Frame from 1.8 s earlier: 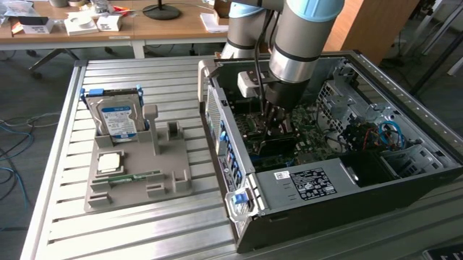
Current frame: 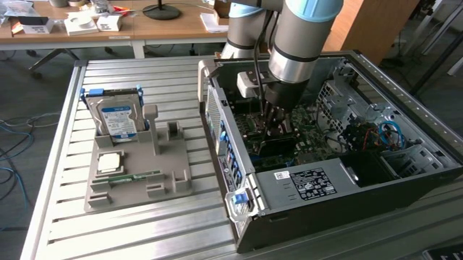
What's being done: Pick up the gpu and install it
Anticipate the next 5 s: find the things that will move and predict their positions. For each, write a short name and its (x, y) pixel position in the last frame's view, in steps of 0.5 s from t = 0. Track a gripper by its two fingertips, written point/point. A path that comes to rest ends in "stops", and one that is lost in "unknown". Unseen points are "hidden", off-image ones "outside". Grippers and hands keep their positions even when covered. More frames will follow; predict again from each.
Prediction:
gripper: (268, 138)/(269, 138) (269, 136)/(269, 136) (270, 133)/(270, 133) (270, 131)/(270, 131) (271, 128)/(271, 129) (271, 128)/(271, 128) (272, 128)/(272, 128) (273, 128)/(273, 128) (274, 127)/(274, 127) (275, 123)/(275, 123) (276, 120)/(276, 120)

